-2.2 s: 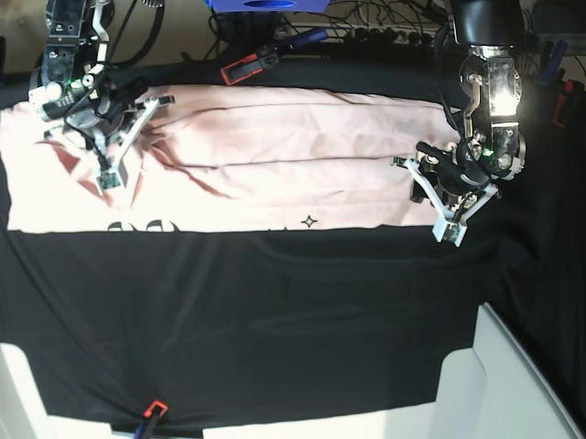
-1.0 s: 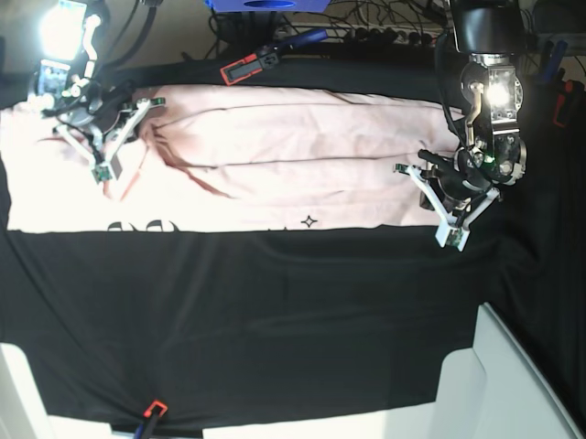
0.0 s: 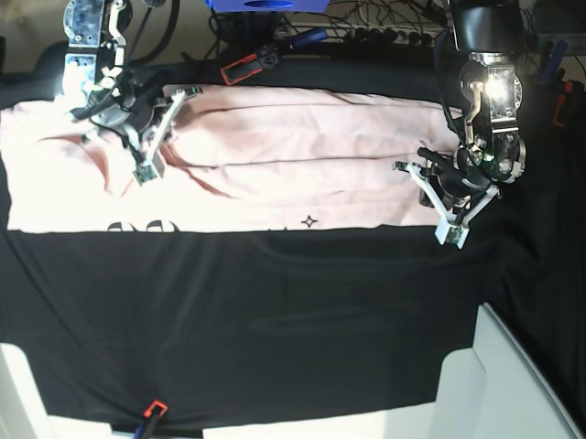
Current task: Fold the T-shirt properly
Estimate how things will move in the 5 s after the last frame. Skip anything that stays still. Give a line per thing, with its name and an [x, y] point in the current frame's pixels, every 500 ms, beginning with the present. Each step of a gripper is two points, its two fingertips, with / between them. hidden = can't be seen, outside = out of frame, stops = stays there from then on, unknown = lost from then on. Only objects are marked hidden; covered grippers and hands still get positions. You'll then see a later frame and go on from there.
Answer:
robot's left gripper: [421, 190]/[420, 190] [420, 189]/[420, 189] [420, 189]/[420, 189] [421, 189]/[420, 189] [439, 191]/[432, 189] [459, 196]/[438, 192] [476, 155]/[452, 157] [454, 155]/[427, 156] [439, 161]/[417, 162] [425, 156]/[422, 156] [437, 179]/[433, 178]
robot's right gripper: [165, 130]/[165, 130] [148, 155]/[148, 155] [155, 121]/[155, 121] [74, 162]/[73, 162] [85, 165]/[84, 165] [79, 174]/[72, 175] [81, 165]/[73, 167] stops

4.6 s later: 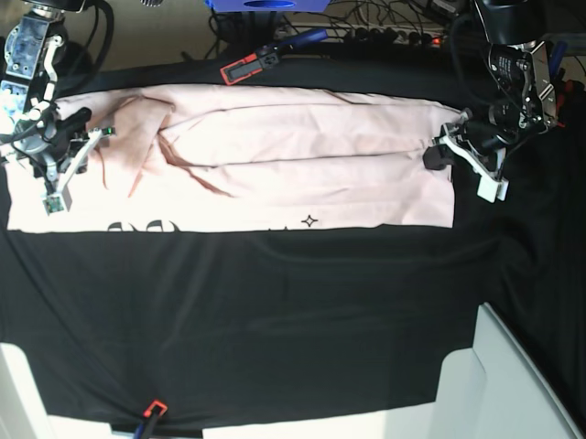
pale pink printed T-shirt: [227, 161] [232, 166] [195, 163] [179, 162] [166, 162] [164, 162] [162, 162] stops
robot's left gripper: [427, 158]/[423, 158] [432, 183]/[428, 182] [333, 174]/[330, 171] [246, 169]/[243, 165] [223, 165]/[220, 162] [212, 179]/[209, 176] [192, 171]/[189, 168] [174, 172]/[158, 151] [297, 233]/[297, 233] [445, 165]/[445, 165] [450, 166]/[450, 166]
robot's right gripper: [83, 164]/[74, 166] [84, 164]/[75, 166] [84, 165]/[75, 167] [83, 165]/[74, 167] [83, 164]/[74, 166] [89, 164]/[80, 166] [88, 164]/[80, 166] [88, 164]/[80, 165] [104, 181]/[95, 186] [111, 191]/[106, 200] [170, 137]/[164, 177]

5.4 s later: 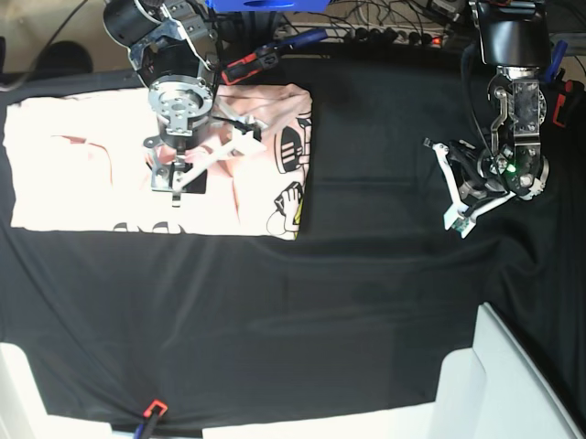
robot's right gripper: [185, 148]/[177, 188] [198, 145]/[189, 186] [198, 149]/[190, 189] [193, 163]/[190, 181] [168, 194]/[168, 197] [160, 215]/[160, 217] [138, 222]/[137, 225] [141, 211]/[137, 223] [136, 213]/[117, 258] [153, 230]/[153, 231] [164, 211]/[164, 211]

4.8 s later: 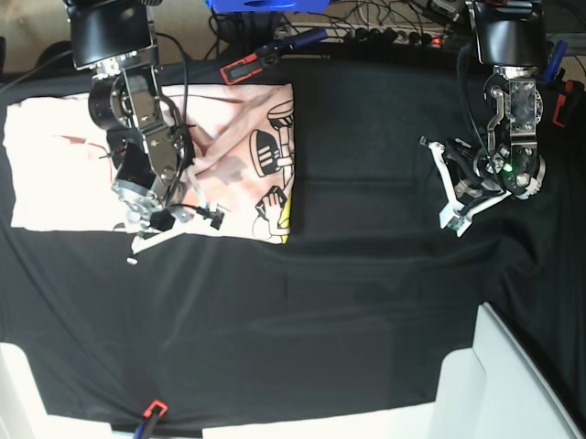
robot's left gripper: [443, 164]/[443, 164] [444, 164]/[443, 164] [445, 164]/[445, 164] [444, 167]/[444, 167] [445, 168]/[445, 168] [438, 184]/[438, 183] stops
robot's right gripper: [159, 213]/[159, 214] [150, 220]/[149, 221] [148, 216]/[148, 217] [88, 233]/[85, 235] [113, 191]/[73, 202] [134, 145]/[95, 157] [175, 123]/[137, 141] [185, 111]/[149, 127] [179, 113]/[166, 118] [155, 120]/[154, 121] [127, 122]/[125, 123]

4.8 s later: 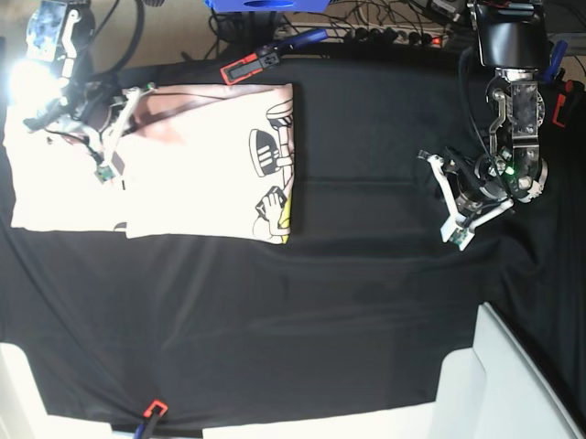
robot's left gripper: [439, 183]/[439, 183] [439, 183]/[439, 183] [439, 184]/[439, 183] [439, 183]/[439, 183] [439, 183]/[439, 183] [439, 183]/[439, 183] [438, 183]/[438, 183] [438, 183]/[438, 183] [438, 183]/[438, 183] [438, 182]/[438, 182] [405, 208]/[387, 197]
robot's right gripper: [130, 124]/[128, 125] [123, 118]/[121, 119] [129, 108]/[127, 109] [123, 106]/[121, 106] [121, 97]/[120, 97] [125, 100]/[97, 102] [100, 134]/[86, 136] [146, 109]/[146, 109] [144, 114]/[143, 114] [153, 112]/[153, 112] [130, 140]/[129, 140]

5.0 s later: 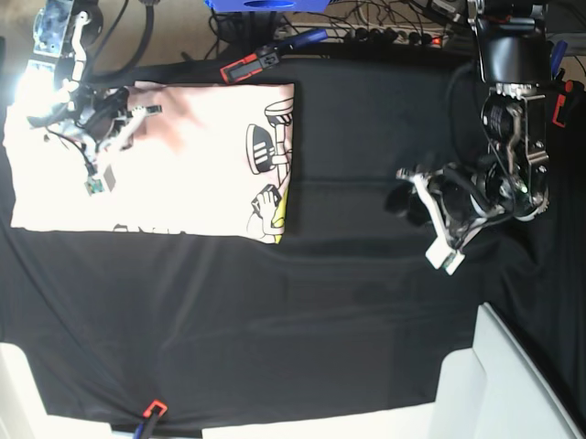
pale pink printed T-shirt: [152, 162] [152, 162] [152, 162] [152, 162] [152, 162] [157, 162] [166, 162] [182, 162] [229, 164] [275, 166] [285, 166]
robot's left gripper: [405, 208]/[387, 197] [375, 157]/[358, 148] [328, 148]/[312, 140] [307, 153]/[291, 146] [286, 148]/[268, 140] [273, 142]/[256, 137] [266, 143]/[265, 143] [315, 153]/[314, 153] [392, 155]/[391, 155] [415, 162]/[413, 162] [451, 193]/[430, 192]
robot's right gripper: [130, 140]/[129, 140] [129, 142]/[129, 142] [130, 133]/[130, 133] [130, 134]/[130, 134] [130, 134]/[130, 134] [130, 134]/[130, 135] [130, 135]/[130, 135] [130, 137]/[129, 137] [106, 154]/[106, 154] [113, 167]/[112, 167] [135, 163]/[99, 175]

